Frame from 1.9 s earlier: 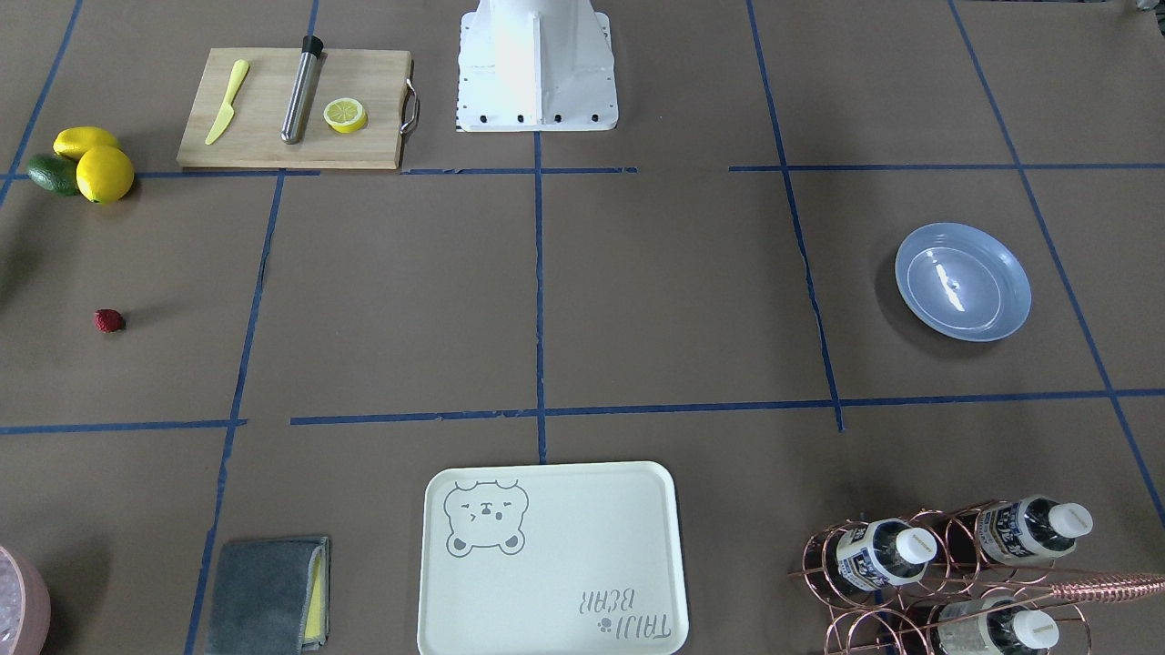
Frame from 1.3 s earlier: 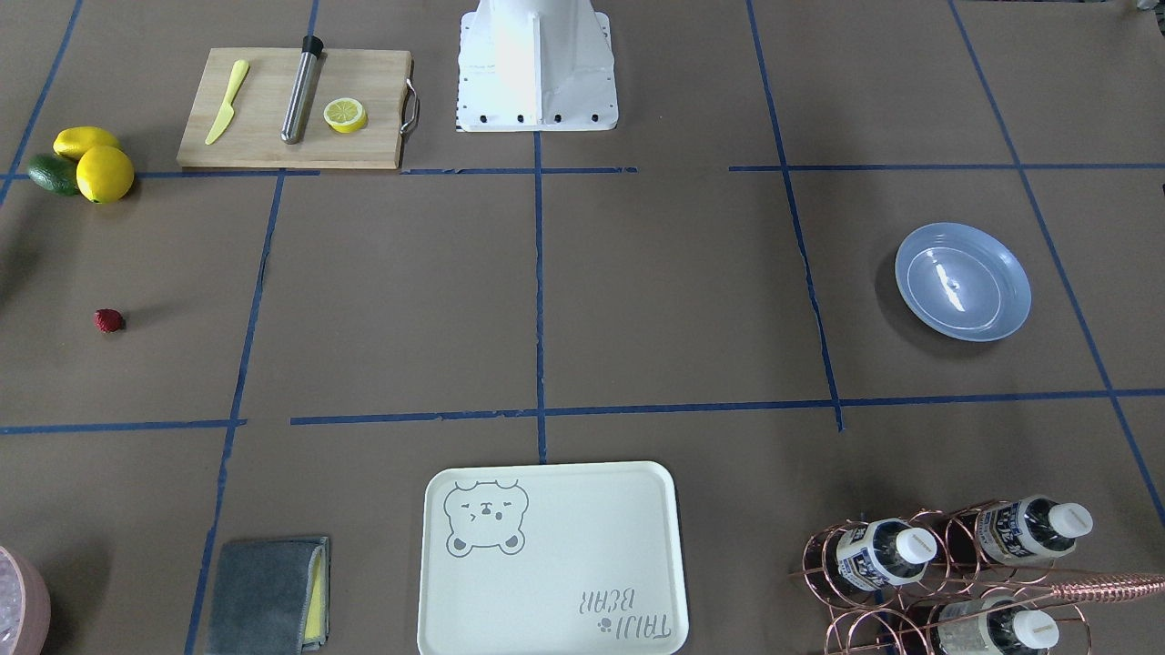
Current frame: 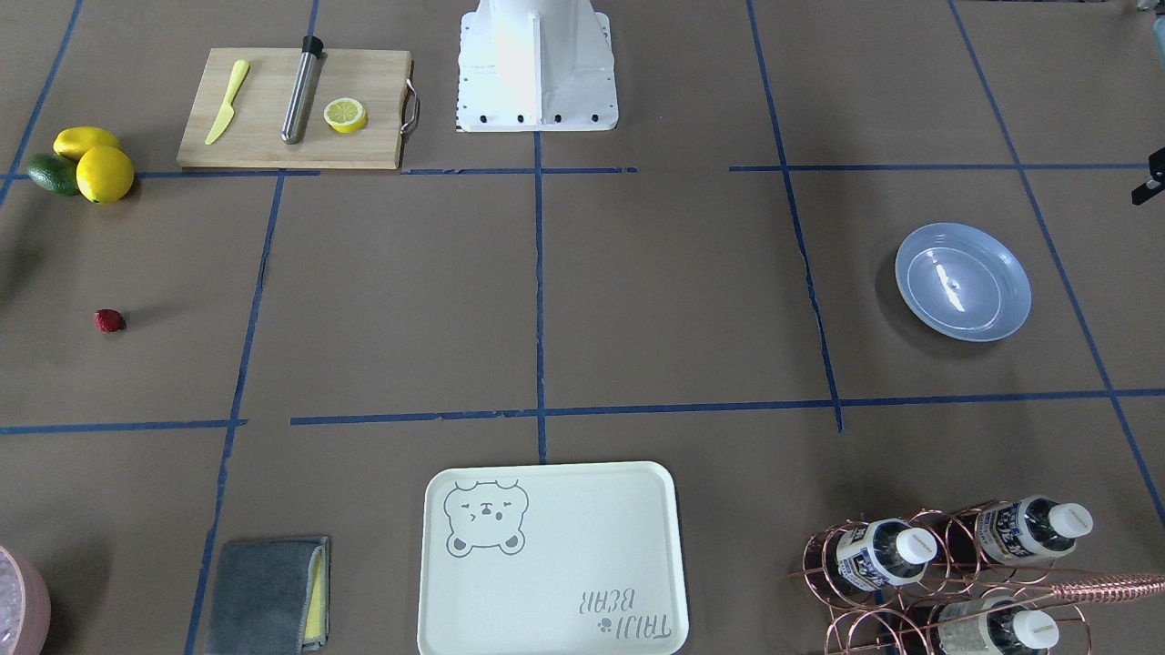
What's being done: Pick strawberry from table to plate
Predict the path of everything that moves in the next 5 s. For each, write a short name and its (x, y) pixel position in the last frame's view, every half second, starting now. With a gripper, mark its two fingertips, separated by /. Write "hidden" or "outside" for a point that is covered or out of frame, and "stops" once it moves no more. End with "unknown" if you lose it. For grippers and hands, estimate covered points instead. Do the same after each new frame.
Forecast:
blue plate: (963, 282) (963, 282) (961, 280) (959, 277) (958, 275) (809, 261) (661, 246) (552, 240) (543, 254) (542, 268) (541, 271)
robot's left gripper: outside/(1133, 202) (1116, 273)/(1059, 254) (1070, 295)/(1019, 277) (1044, 295)/(1004, 281) (1013, 292)/(1007, 290) (949, 293)/(946, 292) (758, 263)/(755, 262) (615, 240)/(612, 240) (608, 250)/(605, 250) (607, 269)/(604, 268) (603, 273)/(600, 272)

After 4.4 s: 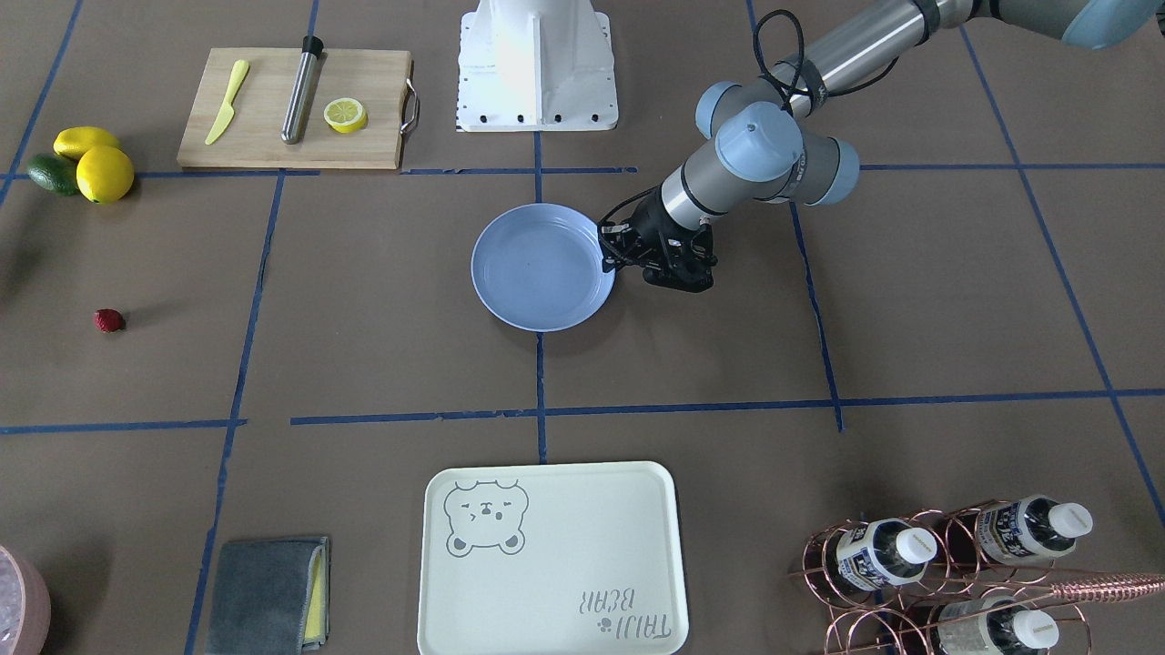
red strawberry: (109, 320) (109, 320) (109, 320) (109, 320) (109, 320) (109, 320) (112, 319) (122, 314) (131, 309) (288, 292) (445, 274)
robot's left gripper: (607, 268)/(604, 267) (603, 273)/(600, 272) (604, 273)/(597, 272) (620, 254)/(584, 243) (649, 231)/(610, 216) (652, 231)/(612, 216) (654, 233)/(613, 219) (654, 234)/(613, 219) (653, 232)/(613, 217) (672, 225)/(631, 209) (711, 212)/(671, 196)
robot's right gripper: outside outside outside outside (115, 297)/(51, 306) (136, 315)/(72, 321) (140, 320)/(79, 324) (135, 324)/(90, 327) (155, 314)/(133, 316) (363, 273)/(343, 274) (528, 270)/(508, 269)

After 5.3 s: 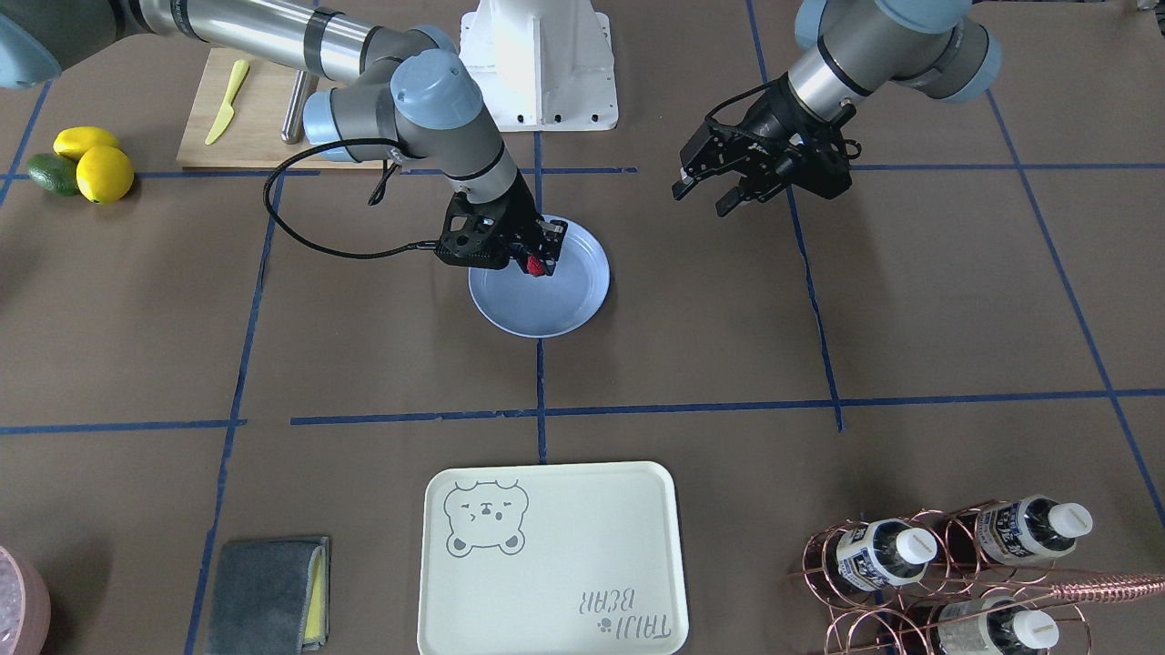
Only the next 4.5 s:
robot's left gripper: (715, 212)/(675, 195) (714, 212)/(673, 196) (713, 214)/(672, 198) (715, 214)/(674, 199) (783, 234)/(737, 216) (961, 258)/(899, 233) (1154, 252)/(1078, 229) outside/(1133, 219) outside/(1122, 217) outside/(1108, 211)
robot's right gripper: (554, 274)/(534, 272) (556, 283)/(536, 280) (555, 285)/(534, 282) (568, 278)/(514, 271) (454, 260)/(396, 255) (196, 261)/(129, 267) outside outside outside outside

